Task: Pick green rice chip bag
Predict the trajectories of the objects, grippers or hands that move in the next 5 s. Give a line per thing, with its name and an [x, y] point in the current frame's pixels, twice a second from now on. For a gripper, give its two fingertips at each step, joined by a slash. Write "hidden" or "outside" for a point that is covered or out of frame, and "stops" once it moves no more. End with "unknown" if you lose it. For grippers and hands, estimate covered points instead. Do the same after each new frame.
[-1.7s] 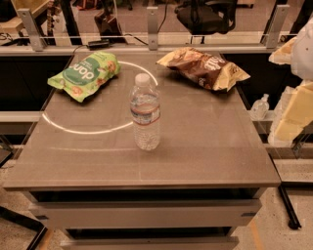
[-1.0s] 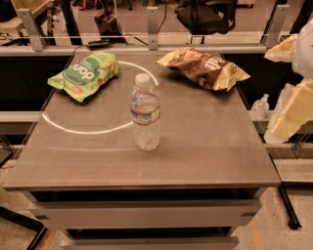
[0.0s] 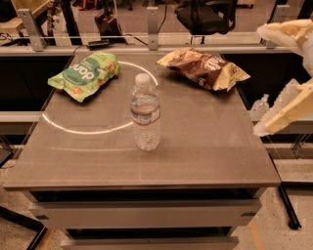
robot gripper: [258, 31]/[256, 132] [228, 12]/[222, 121] [201, 3]/[197, 115] [184, 0]/[182, 112] [178, 0]/[178, 106] [166, 0]/[176, 101] [159, 2]/[174, 97] [148, 6]/[165, 94] [123, 8]/[145, 92] [105, 14]/[129, 93] [97, 18]/[123, 93]

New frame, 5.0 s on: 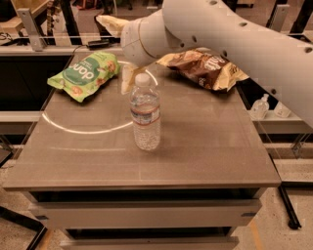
robot gripper: [97, 18]/[123, 93] [94, 15]/[120, 89] [90, 12]/[116, 85] [85, 15]/[114, 84] [81, 21]/[112, 85] [77, 27]/[111, 87] [75, 32]/[109, 88] [69, 32]/[103, 88] [63, 33]/[96, 88] [63, 39]/[92, 88] [68, 54]/[84, 82]

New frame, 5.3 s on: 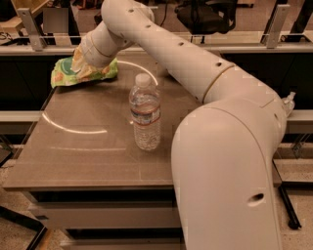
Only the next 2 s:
robot gripper: [72, 67]/[78, 77] [73, 67]/[77, 74] [73, 62]/[82, 76] [71, 54]/[88, 82] [70, 46]/[94, 87]

